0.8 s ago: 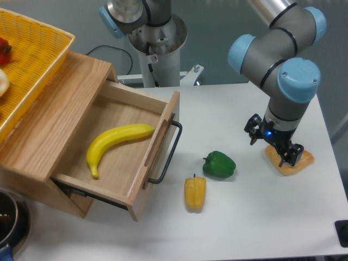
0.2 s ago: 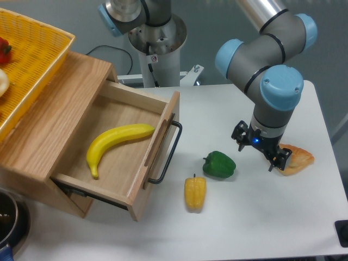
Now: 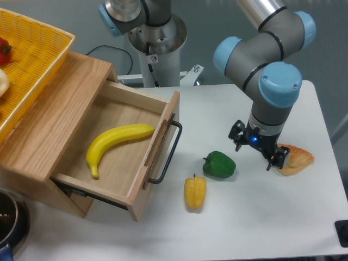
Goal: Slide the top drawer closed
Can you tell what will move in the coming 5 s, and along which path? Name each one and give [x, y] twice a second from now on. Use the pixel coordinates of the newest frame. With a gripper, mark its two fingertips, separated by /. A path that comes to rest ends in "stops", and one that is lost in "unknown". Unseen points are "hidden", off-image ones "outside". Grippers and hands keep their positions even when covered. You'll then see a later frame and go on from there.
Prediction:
wooden top drawer with black handle: [119, 147] [119, 147] [119, 147] [119, 147] [119, 147] [119, 147] [113, 145] [104, 142] [92, 138] [79, 133] [67, 129]
yellow banana: [115, 142] [115, 142] [115, 142] [115, 142] [115, 142] [115, 142] [110, 141] [102, 138] [91, 134] [78, 130] [67, 127]
gripper: [269, 166]/[241, 148] [254, 168]/[241, 162] [228, 170]/[220, 166] [203, 172]/[194, 168] [192, 157]/[189, 156] [185, 158]/[182, 157] [175, 156]/[172, 155] [163, 152]/[160, 151] [151, 150]/[148, 149] [140, 146]/[137, 144] [124, 143]/[122, 141]

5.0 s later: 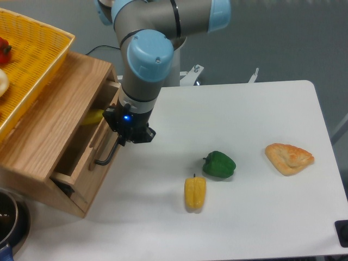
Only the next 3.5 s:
wooden top drawer with black handle: [67, 129] [56, 125] [50, 123] stops
gripper: [124, 143]/[122, 141] [112, 142]/[109, 140] [104, 141]/[101, 139] [104, 144]/[99, 141] [163, 164]/[151, 158] [231, 176]/[210, 166] [279, 191]/[251, 171] [308, 193]/[282, 172]

